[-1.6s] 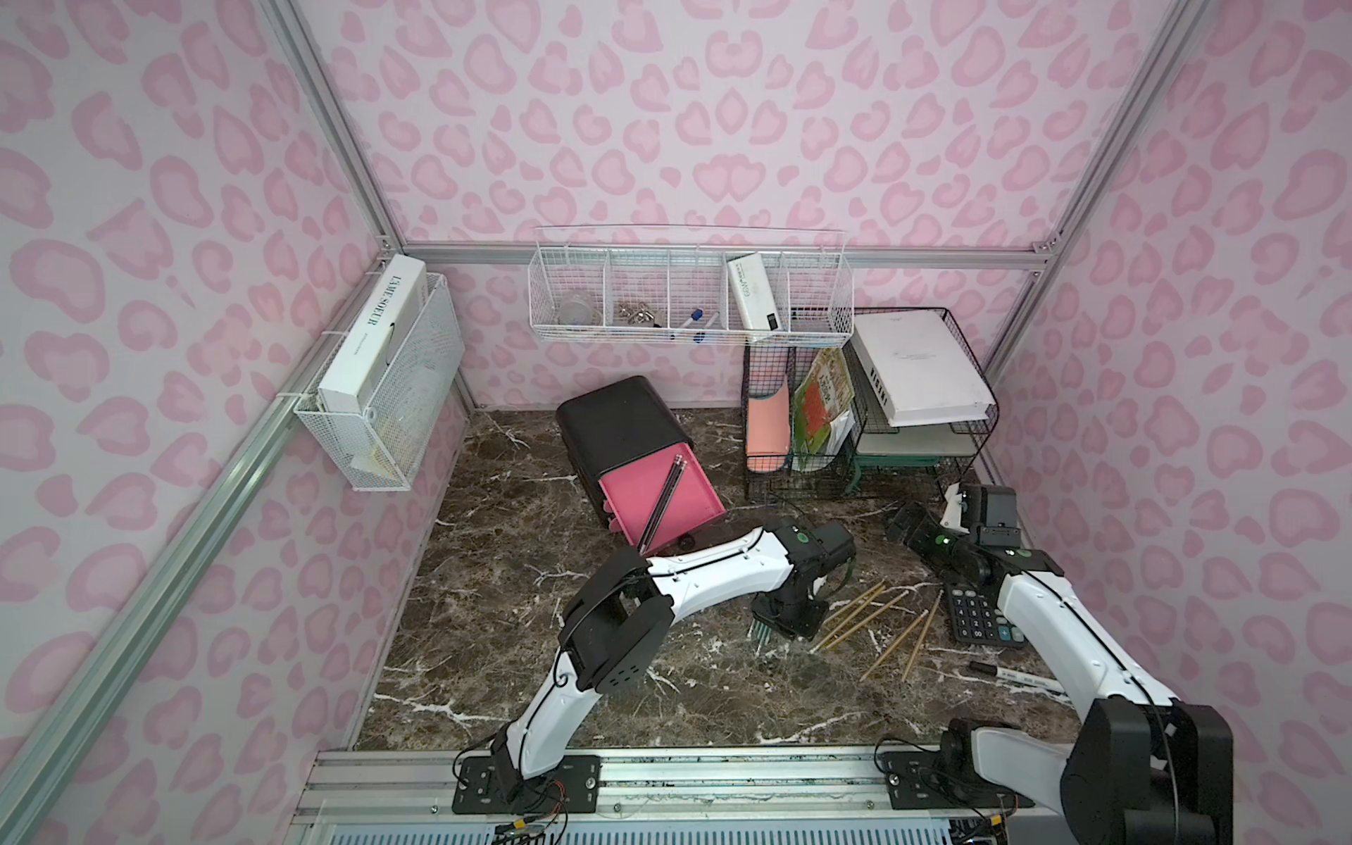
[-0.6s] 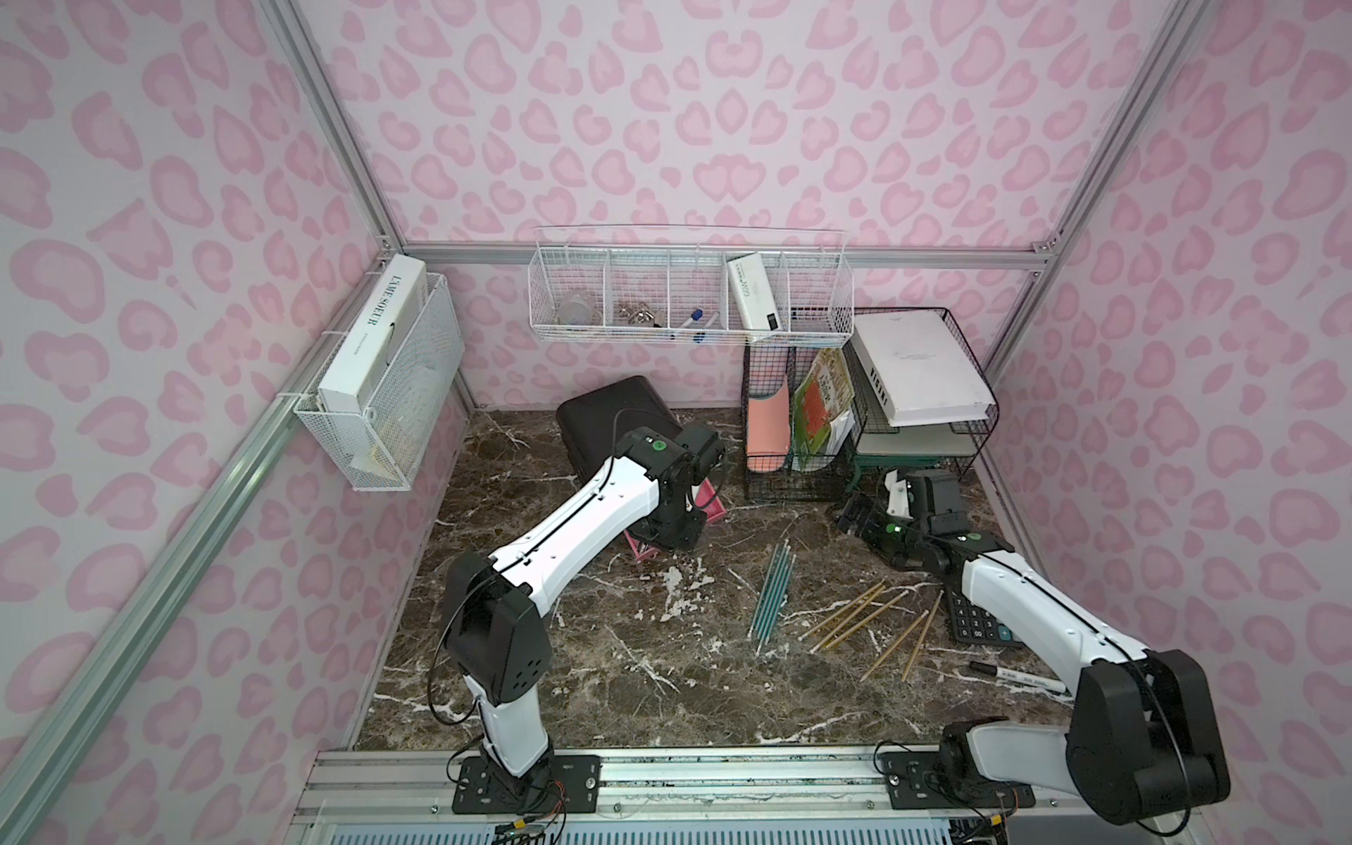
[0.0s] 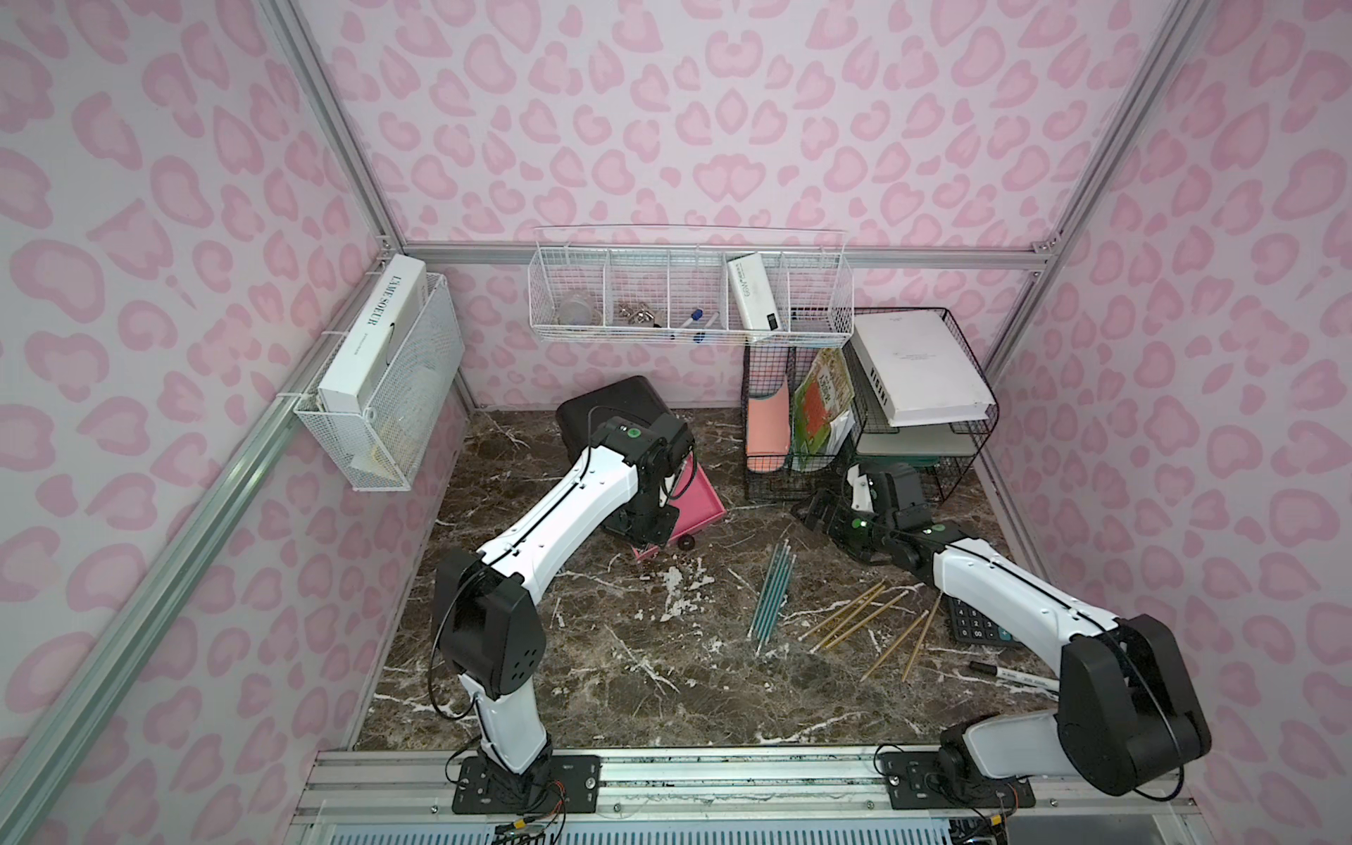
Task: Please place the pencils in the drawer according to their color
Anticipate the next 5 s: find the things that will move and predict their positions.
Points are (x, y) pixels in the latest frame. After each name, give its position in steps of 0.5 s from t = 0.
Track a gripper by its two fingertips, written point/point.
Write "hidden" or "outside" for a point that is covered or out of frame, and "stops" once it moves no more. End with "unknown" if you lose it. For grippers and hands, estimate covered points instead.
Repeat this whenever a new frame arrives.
pink drawer with black knob: (661, 499) (661, 499) (661, 499) (661, 499) (658, 496) (643, 480) (628, 453) (618, 435) (615, 430) (616, 432) (609, 421)
black pencil: (682, 477) (678, 481) (670, 486) (653, 496) (650, 494) (635, 478) (623, 456) hidden hidden (613, 437) hidden
left gripper: (676, 482)/(684, 486) (669, 480)/(683, 485) (656, 472)/(675, 476) (620, 437)/(636, 440) (588, 426)/(601, 426) stops
right gripper: (801, 503)/(794, 518) (787, 504)/(781, 519) (769, 507)/(765, 522) (738, 520)/(734, 534) (701, 526)/(699, 540) (679, 509)/(679, 522) (660, 480)/(665, 494) (645, 463)/(649, 481) (641, 458)/(647, 479) (642, 462)/(649, 485) (630, 452)/(636, 479)

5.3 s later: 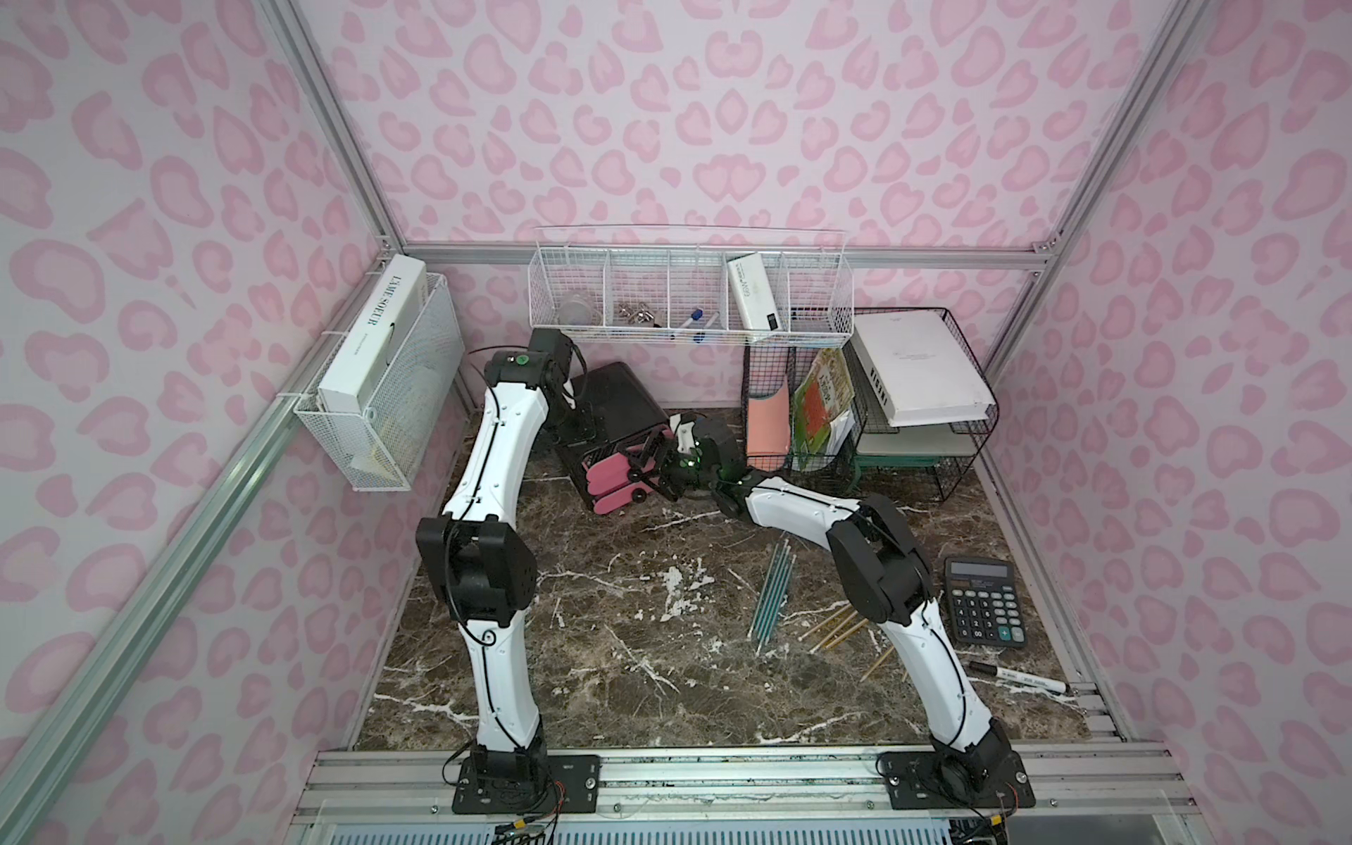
right gripper: (627, 450)/(634, 477) (640, 446)/(646, 469) (653, 452)/(661, 469) (644, 444)/(655, 461) (640, 456)/(649, 475) (637, 469)/(643, 489) stops

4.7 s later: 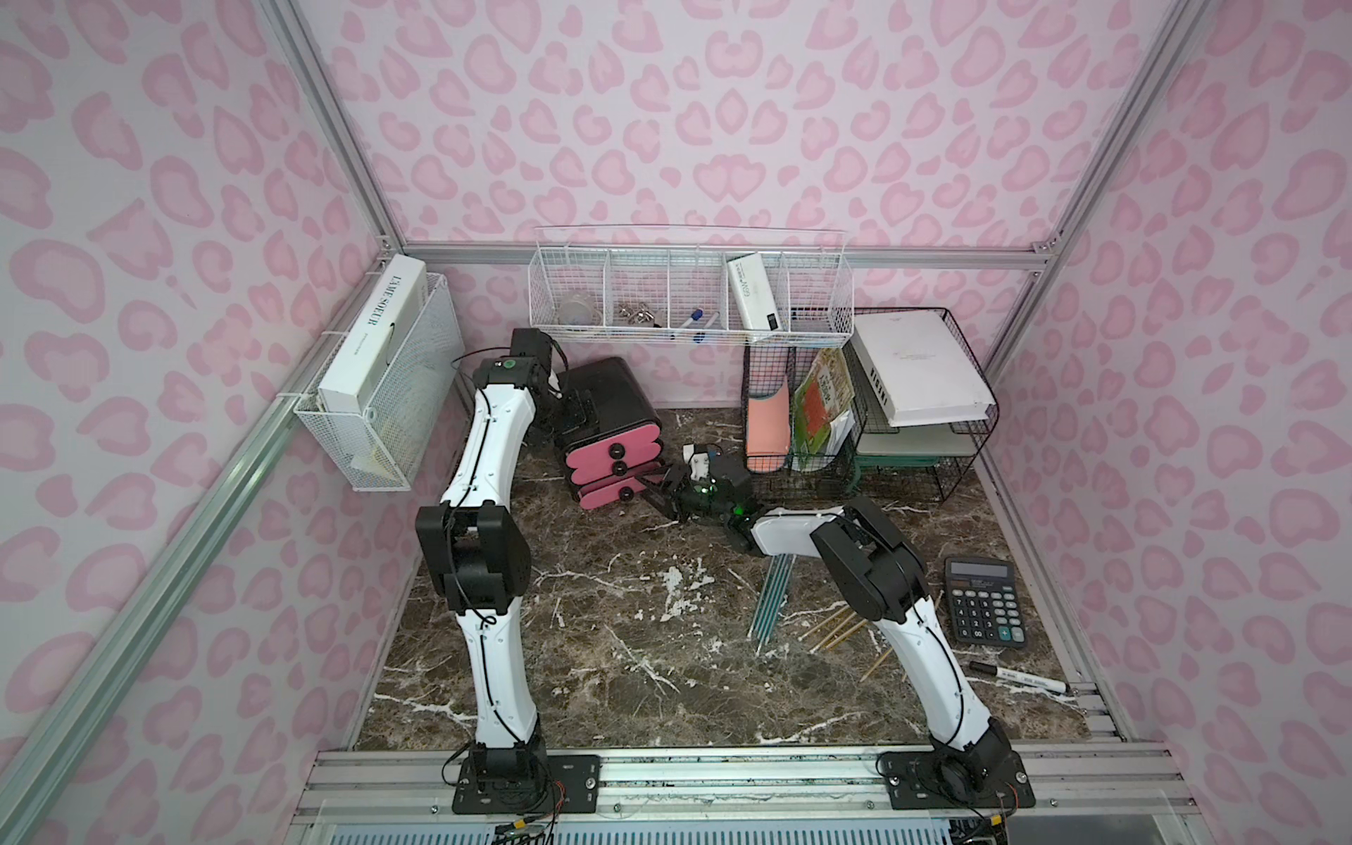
pink drawer with black knob: (606, 442) (606, 442) (606, 442) (606, 442) (607, 444) (614, 459) (620, 473) stops
right gripper: (636, 477)/(640, 492) (626, 472)/(631, 488) (618, 466)/(622, 483) (615, 465)/(619, 479) (619, 470)/(623, 481) (629, 489)/(633, 499) (643, 498)/(648, 516) (651, 485)/(657, 511) (641, 463)/(648, 482) (625, 448)/(635, 461) (623, 439)/(630, 452)

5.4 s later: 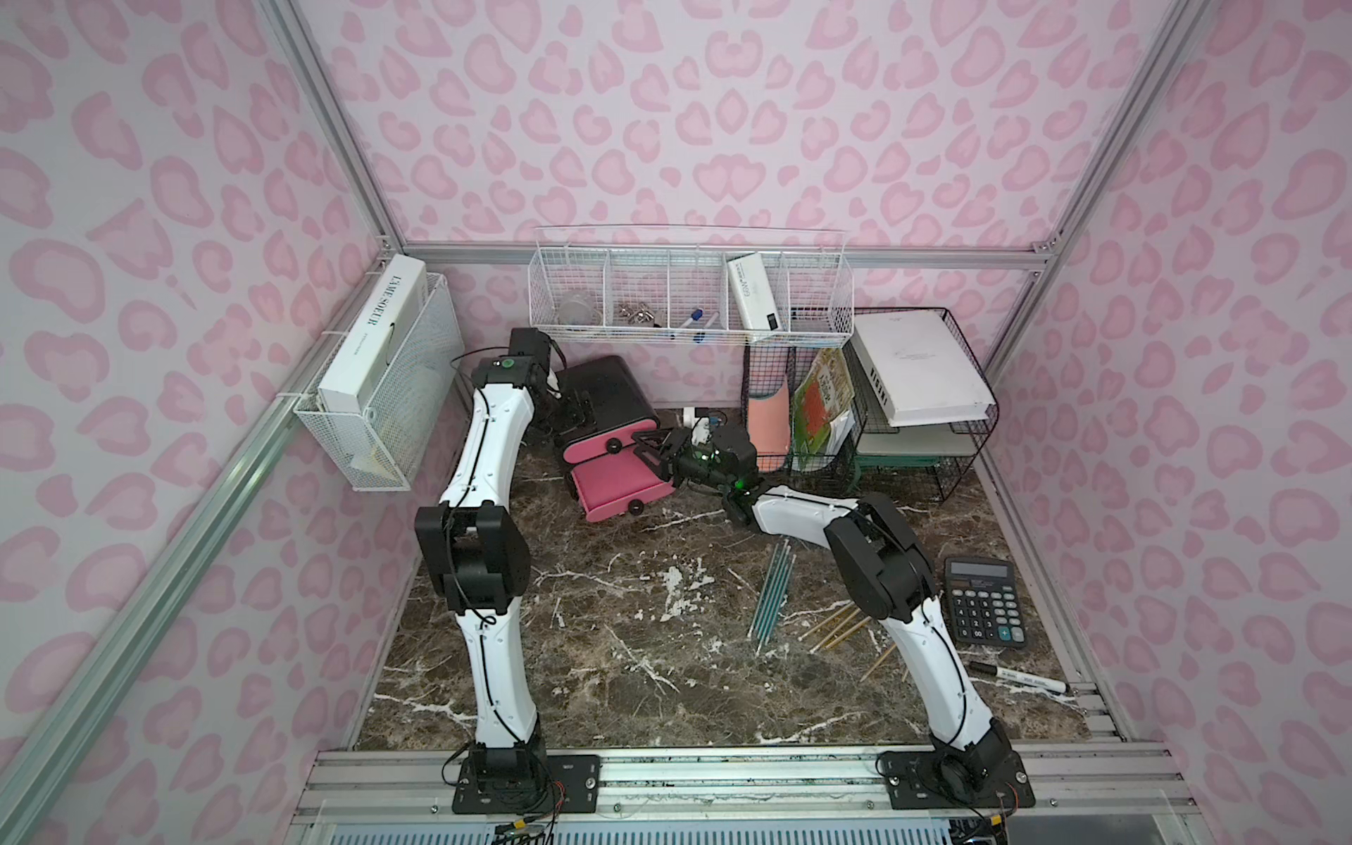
left gripper: (564, 416)/(577, 414) (561, 409)/(573, 407) (556, 396)/(569, 394) (613, 452)/(628, 453) (686, 525)/(702, 532) (748, 572)/(765, 580) (759, 588)/(775, 594) (760, 589)/(775, 595) (758, 585)/(773, 591) stops
right gripper: (632, 435)/(636, 452) (665, 446)/(669, 478) (697, 461)/(711, 491) (755, 489)/(763, 514) (819, 518)/(817, 540) (844, 539)/(838, 558) stops

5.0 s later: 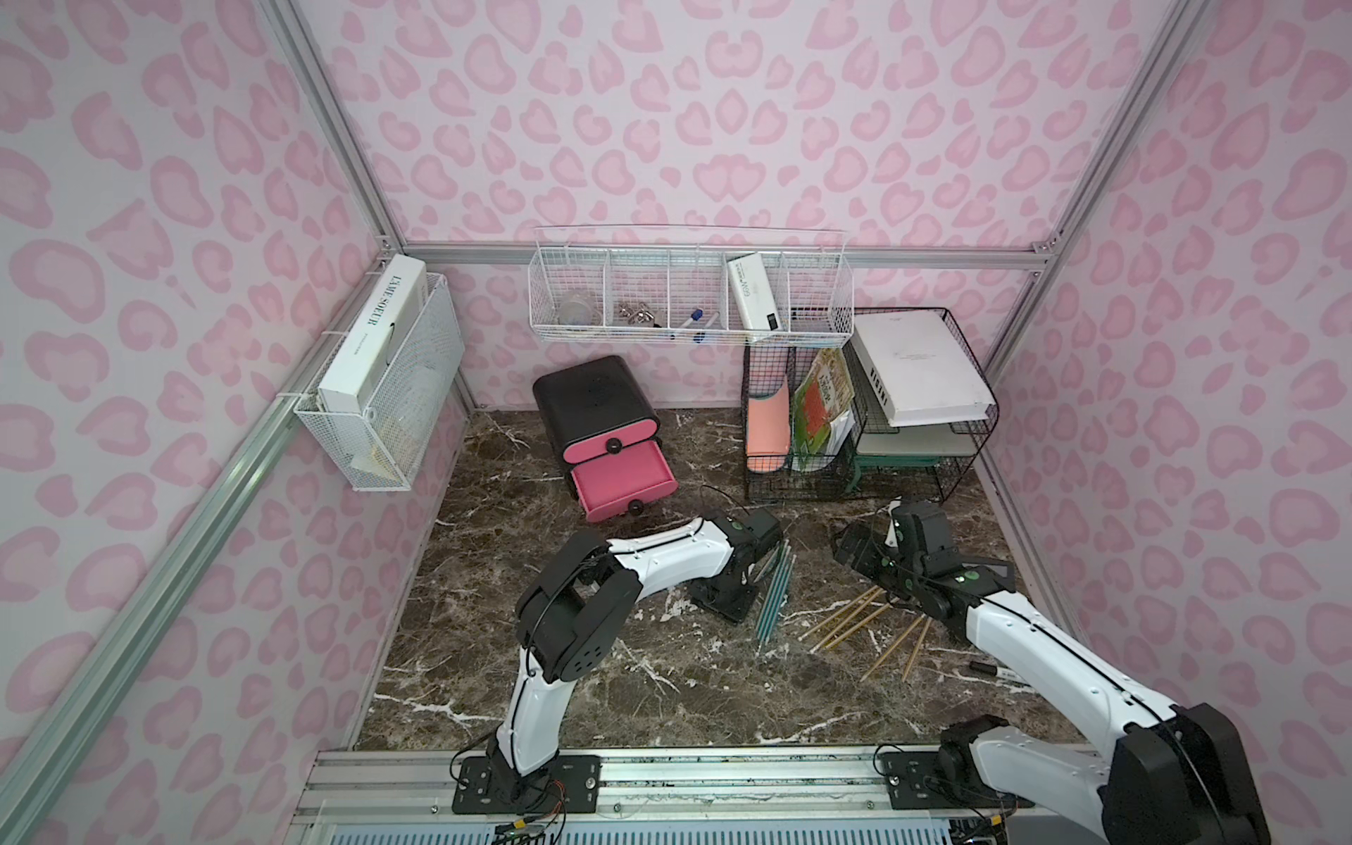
teal pencil: (763, 594) (763, 591) (763, 591) (763, 589) (758, 577) (719, 541) (677, 506) (641, 490) (622, 488) stops
left gripper: (758, 579)/(771, 583) (763, 577)/(771, 581) (763, 577)/(771, 581) (763, 577)/(771, 581) (756, 568)/(765, 572) (717, 534)/(725, 538) (675, 499)/(683, 504) (638, 482)/(647, 487) (620, 479)/(629, 483) (613, 478)/(622, 480) (611, 472)/(619, 474)
right gripper: (837, 534)/(832, 553) (837, 534)/(832, 553) (837, 534)/(832, 553) (834, 532)/(830, 551) (834, 530)/(830, 549) (828, 528)/(824, 546) (821, 525)/(817, 542) (809, 515)/(805, 530) (796, 507)/(794, 522) stops

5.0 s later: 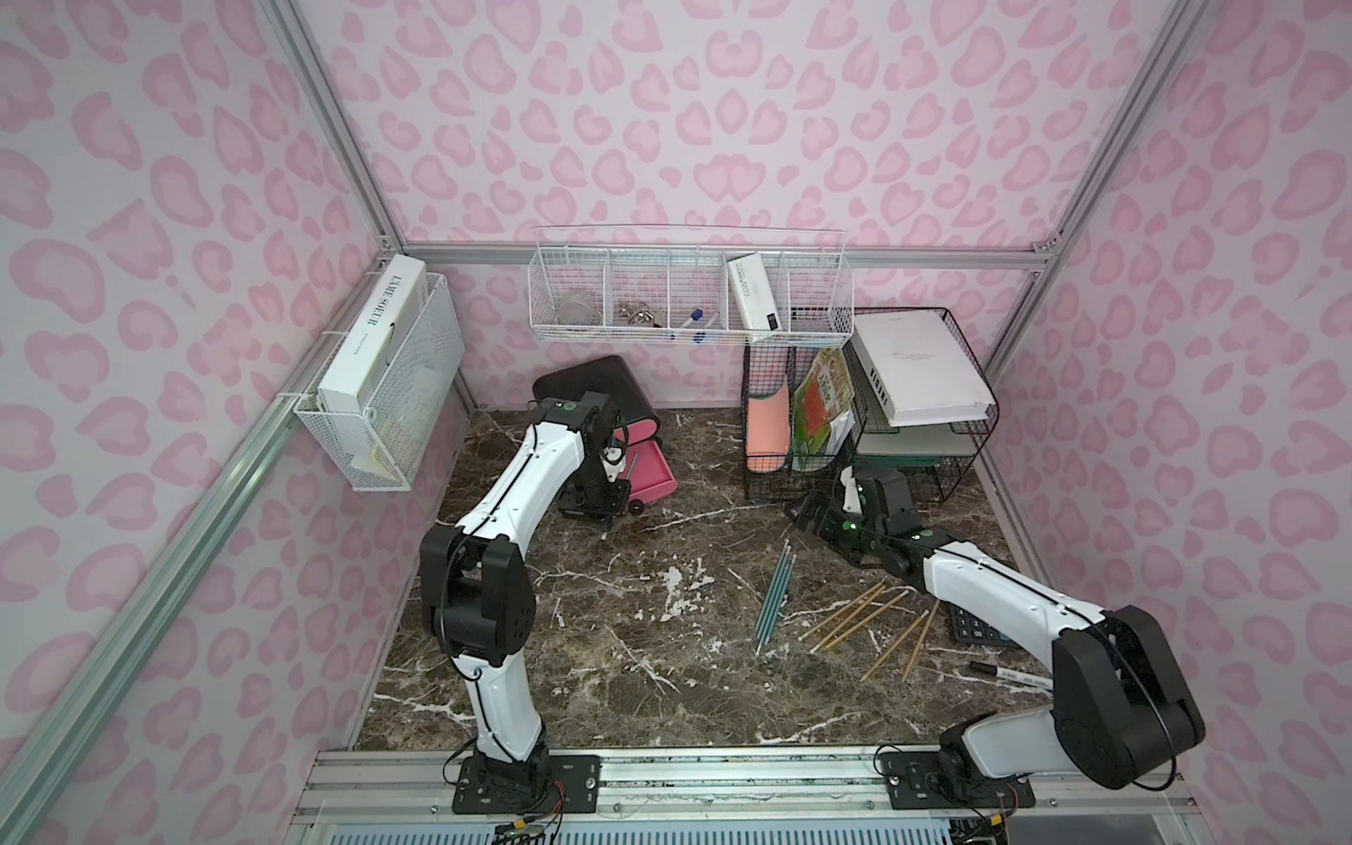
left gripper: (611, 471)/(619, 473) (606, 461)/(615, 463) (602, 454)/(611, 456) (597, 450)/(610, 452) (592, 450)/(609, 452) (593, 461)/(610, 463) (594, 463)/(611, 465) (592, 457)/(609, 459) (582, 476)/(598, 477) stops

